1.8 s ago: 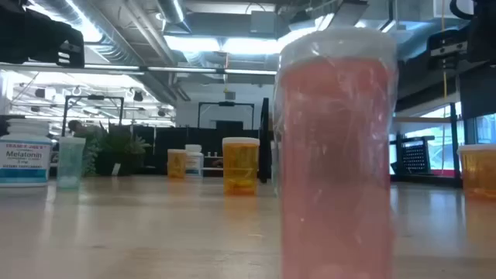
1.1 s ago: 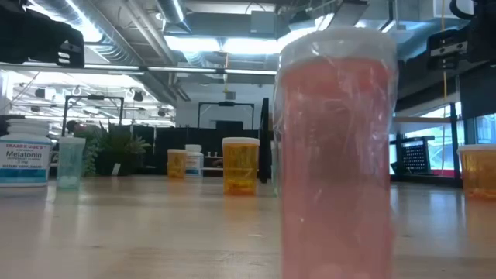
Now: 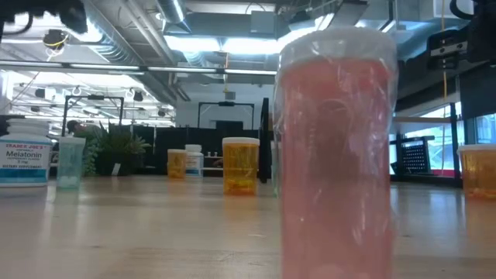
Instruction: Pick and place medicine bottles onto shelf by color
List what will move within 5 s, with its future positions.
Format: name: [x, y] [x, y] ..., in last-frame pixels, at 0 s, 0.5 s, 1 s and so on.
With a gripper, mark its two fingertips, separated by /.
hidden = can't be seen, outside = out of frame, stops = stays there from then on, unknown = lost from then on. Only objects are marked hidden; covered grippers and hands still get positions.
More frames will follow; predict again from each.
robot's left gripper: outside outside outside [67, 11]/[67, 11] [44, 10]/[44, 10] [42, 24]/[42, 24] [47, 25]/[47, 25] [58, 27]/[58, 27] [60, 24]/[60, 24] [56, 29]/[56, 27] [38, 52]/[42, 35]
robot's right gripper: outside outside outside outside/[426, 1] [395, 12]/[393, 15] [399, 29]/[397, 32] [389, 36]/[388, 39] stops

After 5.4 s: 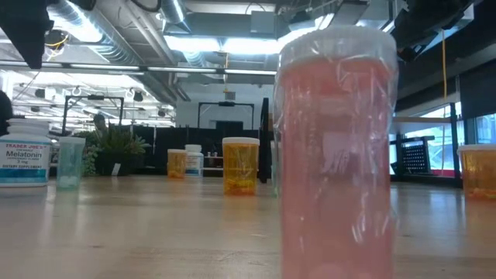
white melatonin bottle: [24, 153] [24, 153] [24, 153] [24, 153] [25, 152] [27, 149] [28, 146] [47, 123] [91, 70] [173, 74] [219, 108]
robot's left gripper: [35, 69]/[37, 58] [33, 93]/[33, 85] [33, 107]/[33, 103] [22, 130]/[21, 130] [38, 131]/[40, 133] [25, 136]/[25, 140] [25, 140]/[25, 143] [40, 105]/[42, 106] [91, 61]/[93, 56] [173, 69]/[174, 65] [215, 102]/[216, 100]
robot's right gripper: [389, 36]/[388, 39] [389, 36]/[388, 39] [389, 36]/[388, 39] [389, 36]/[388, 39] [389, 36]/[388, 39] [389, 36]/[387, 39] [387, 34]/[386, 36] [387, 34]/[386, 36] [387, 34]/[386, 36] [388, 32]/[386, 34] [376, 2]/[374, 4]

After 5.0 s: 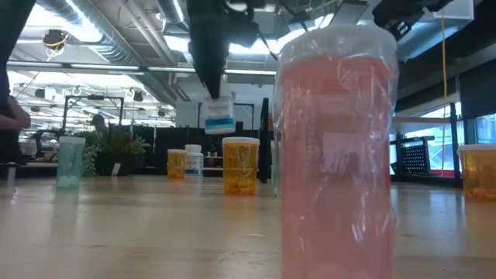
white melatonin bottle: [219, 108] [230, 138] [235, 149] [238, 153] [239, 153] [239, 154] [238, 154] [235, 160] stops
robot's left gripper: [215, 102]/[216, 100] [229, 133]/[231, 132] [232, 136]/[233, 136] [235, 138]/[237, 138] [236, 138]/[238, 137] [235, 138]/[236, 137] [233, 139]/[235, 139] [230, 148]/[232, 148] [232, 148]/[235, 148] [230, 131]/[233, 132] [223, 88]/[226, 86]
robot's right gripper: [376, 2]/[374, 4] outside [357, 12]/[356, 14] stops

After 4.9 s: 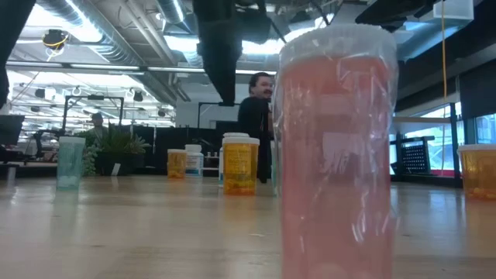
robot's left gripper: [223, 99]/[226, 98] [205, 48]/[209, 38] [185, 19]/[191, 3] outside outside [104, 7]/outside [104, 7]/outside [105, 7]/outside [118, 12]/outside [124, 16]/[122, 6] [124, 16]/[122, 7]
robot's right gripper: [357, 13]/[356, 15] [356, 11]/[355, 13] [355, 9]/[354, 10] outside [320, 7]/[320, 8] [298, 5]/[292, 14] [282, 33]/[273, 42] [252, 78]/[248, 84] [249, 83]/[248, 89] stops

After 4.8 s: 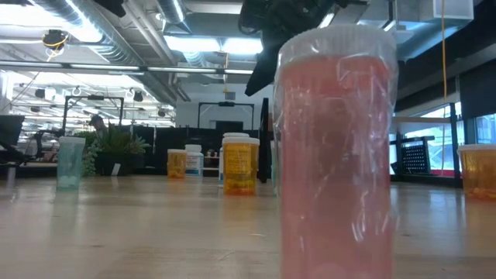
white melatonin bottle: [236, 160] [236, 160] [236, 160] [236, 160] [236, 160] [236, 160] [236, 160] [236, 160] [236, 159] [239, 144] [257, 94]
robot's right gripper: [249, 83]/[248, 90] [250, 82]/[249, 90] [242, 79]/[244, 88] [235, 114]/[236, 116] [236, 133]/[237, 133] [236, 146]/[236, 145] [232, 147]/[233, 147] [232, 147]/[234, 147] [232, 147]/[234, 147] [235, 130]/[235, 133] [251, 70]/[251, 78]

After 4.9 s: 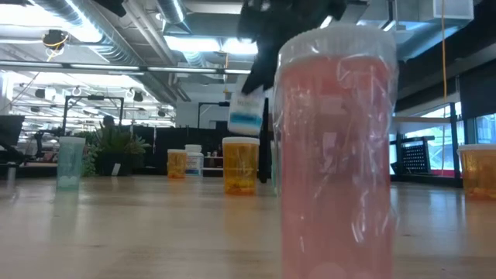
white melatonin bottle: [247, 105] [295, 50] hidden hidden hidden hidden [354, 38] hidden hidden hidden hidden
robot's left gripper: [124, 16]/[123, 5] [139, 18]/[143, 6] [168, 17]/[176, 8] stops
robot's right gripper: [246, 82]/[245, 90] [291, 27]/[290, 36] [321, 18]/[321, 25] [306, 44]/[306, 49] [318, 57]/[318, 63] [348, 26]/[347, 33] [373, 14]/[373, 23] [349, 49]/[349, 54] [329, 76]/[328, 78] [332, 92]/[330, 94] [333, 99]/[331, 100]

